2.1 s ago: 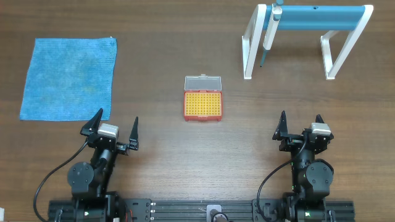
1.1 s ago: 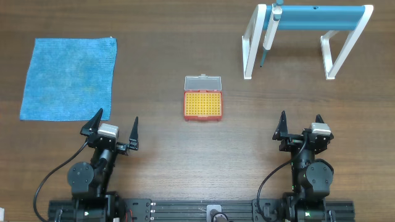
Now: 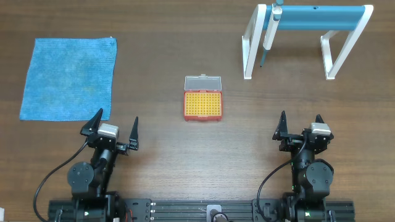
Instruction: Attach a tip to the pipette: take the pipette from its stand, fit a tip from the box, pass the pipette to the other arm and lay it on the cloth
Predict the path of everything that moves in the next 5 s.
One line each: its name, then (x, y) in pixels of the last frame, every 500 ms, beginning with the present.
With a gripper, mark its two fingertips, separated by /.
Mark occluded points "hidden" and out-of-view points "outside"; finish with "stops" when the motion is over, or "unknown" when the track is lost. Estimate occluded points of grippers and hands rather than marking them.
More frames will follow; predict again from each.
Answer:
white and blue pipette: (272, 31) (272, 31) (272, 31) (272, 31) (272, 31) (272, 31) (272, 31) (276, 30) (275, 35) (259, 50) (242, 64)
right gripper: (284, 110)/(318, 114) (278, 112)/(313, 113) (279, 71)/(317, 72) (270, 52)/(307, 52) (264, 40)/(300, 39) (262, 37)/(297, 36) (262, 35)/(294, 34) (266, 34)/(289, 33) (264, 39)/(277, 37) (245, 51)/(258, 48) (227, 64)/(239, 58)

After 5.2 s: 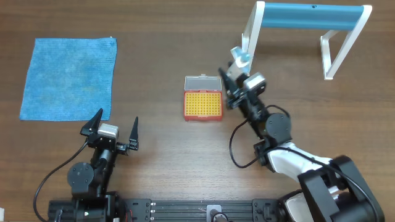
white and blue pipette: (236, 70) (212, 82) (207, 81) (204, 80) (202, 79) stops
right gripper: (220, 68)/(231, 62) (197, 85)/(207, 78) (193, 86)/(202, 79) (191, 85)/(201, 79) stops

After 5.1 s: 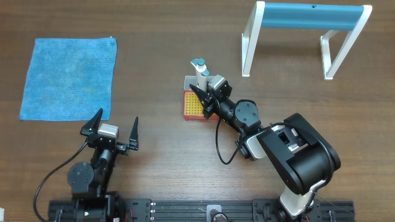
white and blue pipette: (201, 79) (201, 78) (202, 77) (208, 98) (212, 112) (212, 112) (212, 109) (210, 104) (208, 100) (205, 101) (205, 105)
yellow pipette tip: hidden hidden hidden (225, 157) (224, 160) (220, 164) (215, 163) (211, 160) (207, 157) (204, 159) (203, 164)
left gripper: (102, 109)/(137, 117) (102, 109)/(137, 117) (102, 109)/(137, 117) (102, 109)/(137, 117) (102, 109)/(137, 117) (116, 114)/(139, 116) (141, 112)/(150, 110) (169, 93)/(173, 94) (194, 80)/(195, 85) (207, 90)/(209, 97) (209, 91)/(211, 95)
right gripper: (189, 84)/(199, 78) (189, 84)/(199, 78) (188, 84)/(198, 78) (197, 110)/(204, 104) (202, 129)/(207, 122) (201, 129)/(206, 123) (199, 125)/(203, 121) (196, 120)/(201, 116) (193, 116)/(199, 113) (189, 119)/(194, 114) (186, 127)/(196, 113)

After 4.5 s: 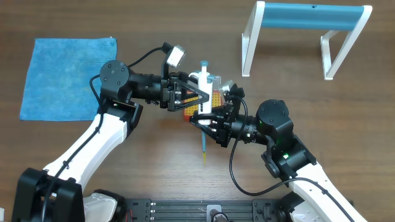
white and blue pipette: (205, 101) (205, 105) (183, 94) (105, 82) (81, 77) (71, 73) (66, 72) stops
yellow pipette tip: (204, 159) (203, 164) (196, 149) (122, 135) hidden hidden hidden hidden hidden hidden hidden
left gripper: (207, 90)/(209, 97) (209, 91)/(211, 95) (186, 76)/(188, 78) (99, 68)/(107, 66) (75, 64)/(84, 63) (66, 62)/(75, 62) (63, 62)/(71, 62) (62, 62)/(71, 62) (62, 62)/(71, 62) (58, 63)/(76, 64) (41, 53)/(73, 53)
right gripper: (189, 119)/(194, 114) (186, 127)/(196, 113) (204, 114)/(218, 101) (233, 99)/(241, 98) (234, 98)/(240, 100) (227, 101)/(233, 103) (224, 101)/(230, 103) (224, 99)/(231, 102) (225, 98)/(231, 101) (225, 97)/(232, 100) (229, 91)/(240, 96)

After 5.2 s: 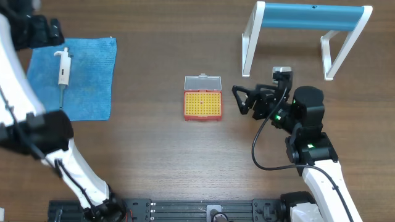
left gripper: (31, 40)/(62, 39) (26, 77)/(52, 64) (52, 162)/(103, 160) (55, 159)/(108, 158) (61, 145)/(114, 146) (78, 96)/(122, 105) (84, 107)/(121, 106) (88, 113)/(122, 110) stops
right gripper: (233, 88)/(247, 94) (254, 101)/(288, 89) (264, 142)/(303, 128) (264, 149)/(302, 136) (264, 154)/(302, 142) (264, 154)/(302, 142) (264, 154)/(302, 142) (264, 154)/(302, 142) (264, 154)/(302, 142) (269, 136)/(307, 128) (274, 114)/(312, 110)

